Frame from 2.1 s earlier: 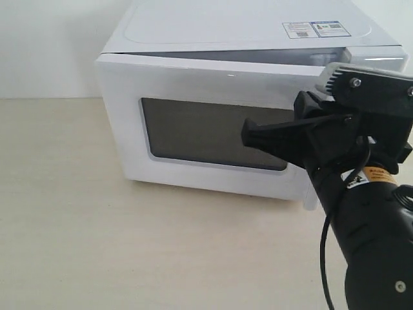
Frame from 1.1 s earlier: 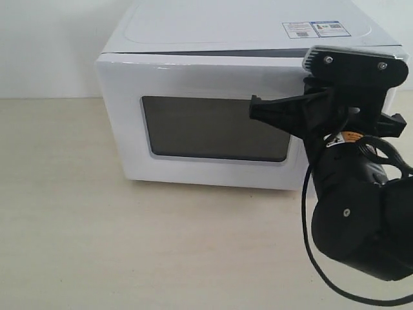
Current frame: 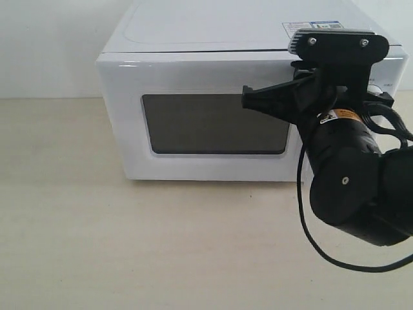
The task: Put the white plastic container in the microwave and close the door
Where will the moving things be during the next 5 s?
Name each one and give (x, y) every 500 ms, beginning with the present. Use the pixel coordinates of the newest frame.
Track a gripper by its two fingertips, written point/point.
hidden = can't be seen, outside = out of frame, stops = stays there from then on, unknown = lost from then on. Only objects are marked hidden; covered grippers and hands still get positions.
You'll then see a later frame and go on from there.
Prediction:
robot's right gripper: (299, 70)/(299, 70) (307, 65)/(307, 65) (285, 74)/(286, 74) (307, 78)/(308, 78) stops

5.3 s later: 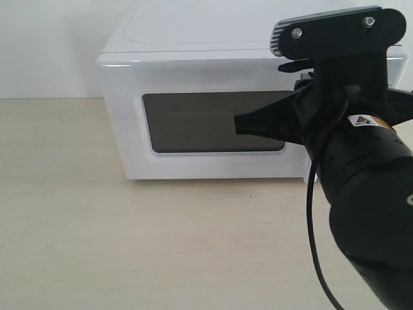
robot's right gripper: (307, 79)/(307, 79) (307, 79)/(307, 79) (307, 79)/(307, 79) (325, 73)/(325, 73) (255, 107)/(255, 107) (276, 56)/(277, 56) outside outside outside outside outside

